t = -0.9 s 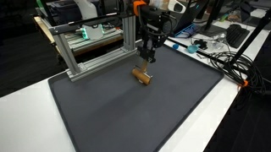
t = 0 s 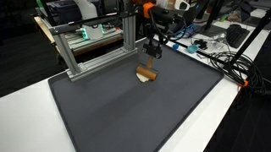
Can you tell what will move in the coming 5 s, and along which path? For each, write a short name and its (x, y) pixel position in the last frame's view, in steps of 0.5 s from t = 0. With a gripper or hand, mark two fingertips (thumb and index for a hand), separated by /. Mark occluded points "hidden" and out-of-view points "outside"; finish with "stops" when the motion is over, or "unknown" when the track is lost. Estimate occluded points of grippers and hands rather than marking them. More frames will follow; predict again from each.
wooden roller: (147, 70) (152, 65) (151, 63) (146, 63) (145, 67) (145, 68) (146, 69) (146, 70) (142, 72) (140, 73) (140, 71)
gripper: (158, 51)/(150, 48) (160, 48)/(153, 45) (159, 45)/(152, 42) (155, 46)/(149, 42) (154, 49)/(147, 45) (158, 50)/(151, 47) (155, 52)/(149, 48) (155, 53)/(148, 49) (153, 55)/(147, 50) (153, 56)/(147, 51) (149, 58)/(144, 53)

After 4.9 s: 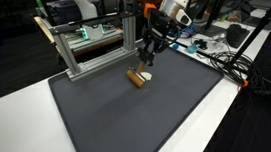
wooden roller: (137, 75) (147, 60) (152, 22) (154, 23) (154, 24) (145, 23) (142, 25) (133, 30) (125, 30) (120, 26) (115, 27)
human hand: outside outside (174, 11)/(172, 14) (179, 12)/(176, 14) (183, 12)/(180, 14) (180, 11)/(178, 13) (183, 10)/(180, 12) (181, 10)/(178, 12) stops
gripper: (150, 58)/(145, 53) (158, 40)/(153, 37) outside outside outside outside outside (129, 4)/(136, 3) (119, 4)/(126, 4) outside (112, 3)/(119, 2)

